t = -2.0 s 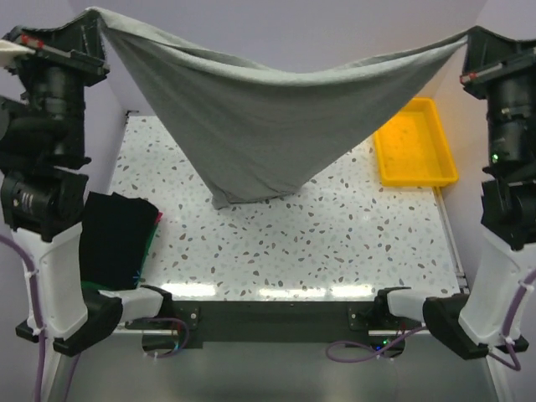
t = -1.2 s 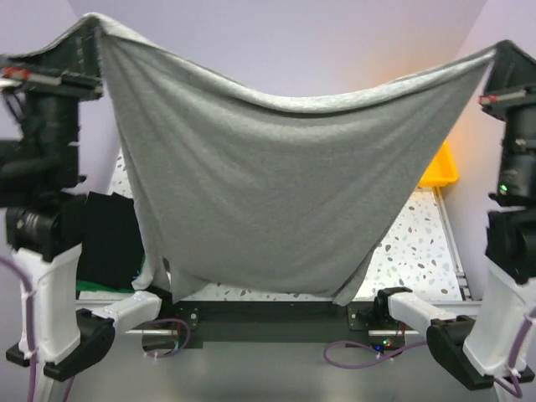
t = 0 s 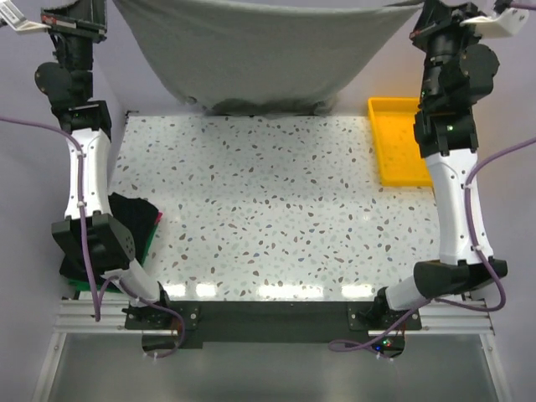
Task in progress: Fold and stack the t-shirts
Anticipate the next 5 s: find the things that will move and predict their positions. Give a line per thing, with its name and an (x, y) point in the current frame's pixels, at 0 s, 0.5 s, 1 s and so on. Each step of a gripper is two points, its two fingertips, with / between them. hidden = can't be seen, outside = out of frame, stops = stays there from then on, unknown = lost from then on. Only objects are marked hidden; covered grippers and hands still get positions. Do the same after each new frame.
grey t-shirt: (261, 52) (270, 126) (267, 161) (262, 189) (262, 192) (261, 193) (261, 193) (261, 193) (262, 190) (263, 185) (266, 188)
robot's left gripper: outside (143, 109)/(143, 109) (163, 204)/(163, 204) (162, 244)/(162, 244) (161, 247)/(161, 247) (163, 247)/(163, 247) (163, 245)/(164, 245) (163, 241)/(163, 241) (163, 241)/(163, 241) (164, 240)/(164, 240) (164, 244)/(169, 236)
robot's right gripper: outside (398, 139)/(398, 139) (365, 229)/(365, 229) (366, 257)/(366, 258) (372, 257)/(373, 257) (358, 253)/(360, 256) (342, 261)/(350, 265) (345, 265)/(355, 271) (349, 266)/(349, 266) (368, 246)/(368, 246) (376, 247)/(379, 249)

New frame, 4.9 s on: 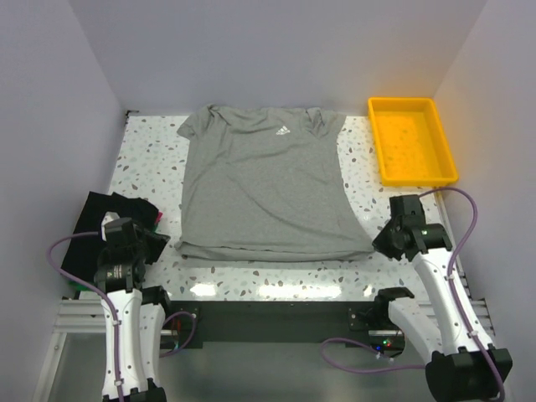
robot's left gripper: (165, 243)/(168, 237) (166, 241)/(171, 233) (199, 252)/(205, 247) (220, 255)/(229, 252) (221, 256)/(229, 254) (220, 259)/(227, 257) (227, 258)/(227, 258) (231, 254)/(231, 254) (230, 254)/(230, 254) (227, 252)/(227, 252) (224, 248)/(224, 248)
robot's right gripper: (377, 248)/(377, 248) (359, 235)/(368, 242) (329, 245)/(338, 247) (329, 248)/(340, 249) (338, 238)/(351, 240) (336, 228)/(349, 230) (337, 237)/(349, 239) (335, 247)/(347, 248) (333, 252)/(345, 253) (332, 253)/(343, 254) (331, 254)/(341, 256)

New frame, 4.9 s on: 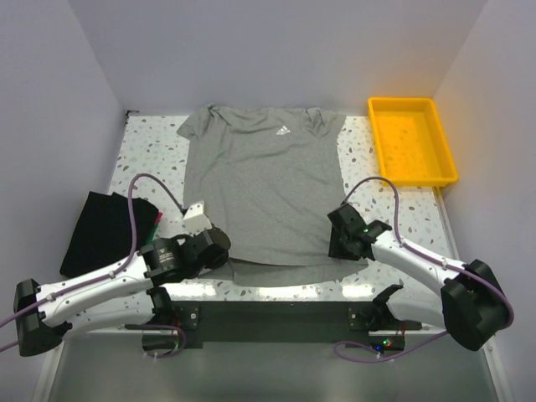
robot's left gripper: (225, 249)/(225, 249) (231, 233)/(231, 233) (237, 217)/(237, 217) (237, 217)/(237, 217) (238, 216)/(238, 216) (239, 214)/(239, 214) (238, 215)/(238, 215) (261, 230)/(261, 230) (281, 238)/(281, 238) (257, 229)/(257, 229) (256, 230)/(256, 230)
robot's right gripper: (331, 254)/(341, 255) (330, 257)/(340, 259) (328, 256)/(338, 258) (325, 258)/(335, 260) (326, 260)/(331, 261) (330, 261)/(330, 261) (336, 259)/(336, 259) (361, 222)/(361, 222) (366, 216)/(366, 216) (355, 231)/(356, 231) (352, 234)/(352, 234)

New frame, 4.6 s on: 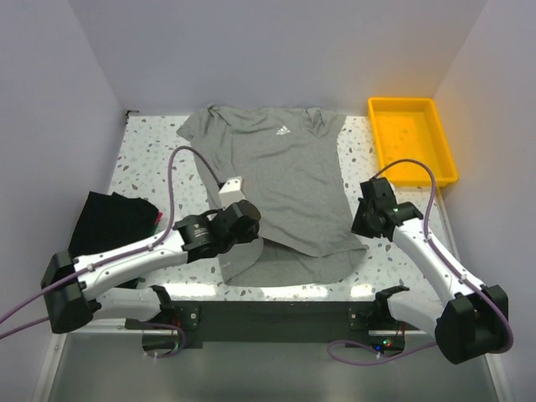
robot's left gripper: (254, 227)/(254, 227) (259, 230)/(259, 230) (272, 232)/(282, 234) (256, 251)/(267, 256) (256, 251)/(267, 256) (258, 252)/(265, 255) (254, 254)/(258, 256) (253, 255)/(254, 255) (252, 253)/(252, 253) (254, 247)/(254, 247) (255, 249)/(255, 249)
robot's right gripper: (355, 231)/(355, 231) (352, 234)/(352, 234) (353, 231)/(353, 231) (352, 228)/(352, 228) (352, 228)/(352, 228) (351, 228)/(351, 228) (351, 228)/(351, 228) (351, 230)/(352, 230) (344, 232)/(346, 233) (297, 240)/(307, 245) (271, 242)/(279, 252)

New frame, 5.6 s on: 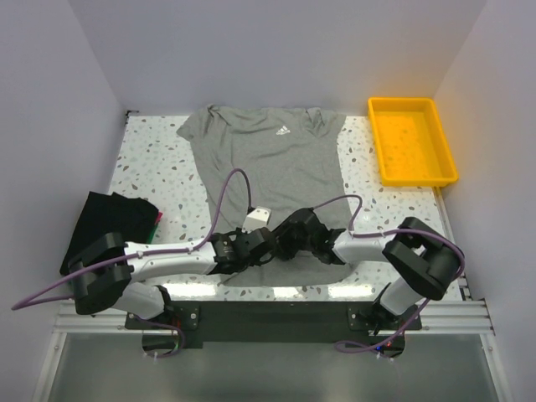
grey t-shirt: (276, 194) (276, 194) (276, 194) (276, 194) (276, 194) (276, 194) (276, 194) (275, 194) (271, 195) (264, 194) (258, 192)
robot's left gripper: (253, 250)/(253, 250) (255, 249)/(255, 249) (255, 249)/(255, 249) (251, 249)/(256, 250) (249, 248)/(257, 250) (250, 250)/(254, 251) (239, 248)/(239, 248) (211, 235)/(211, 235) (185, 233)/(185, 233) (166, 231)/(166, 231) (158, 217)/(158, 217)
robot's right gripper: (261, 239)/(267, 248) (256, 238)/(261, 245) (255, 242)/(255, 242) (254, 241)/(254, 241) (255, 242)/(255, 242) (255, 241)/(255, 241) (260, 237)/(272, 244) (323, 242)/(337, 248) (347, 255)/(361, 260) (329, 244)/(338, 245) (307, 245)/(315, 243)

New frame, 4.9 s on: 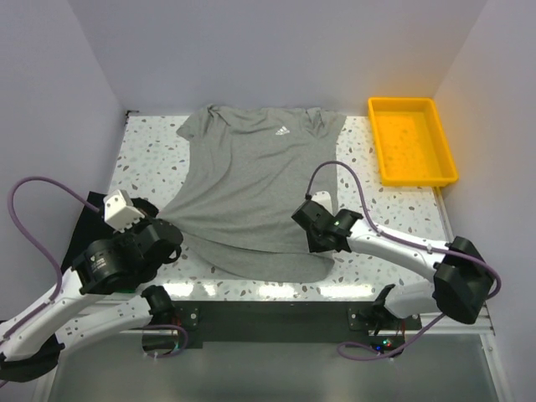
robot's left gripper: (159, 220)/(159, 220) (155, 215)/(155, 215) stops
robot's right gripper: (315, 245)/(324, 243) (297, 249)/(306, 245) (290, 252)/(303, 246) (296, 249)/(301, 247) (297, 248)/(306, 244) (294, 252)/(304, 248) (300, 249)/(303, 247) (298, 251)/(301, 250) (300, 249)/(302, 249) (300, 246)/(302, 246) (287, 249)/(294, 246)

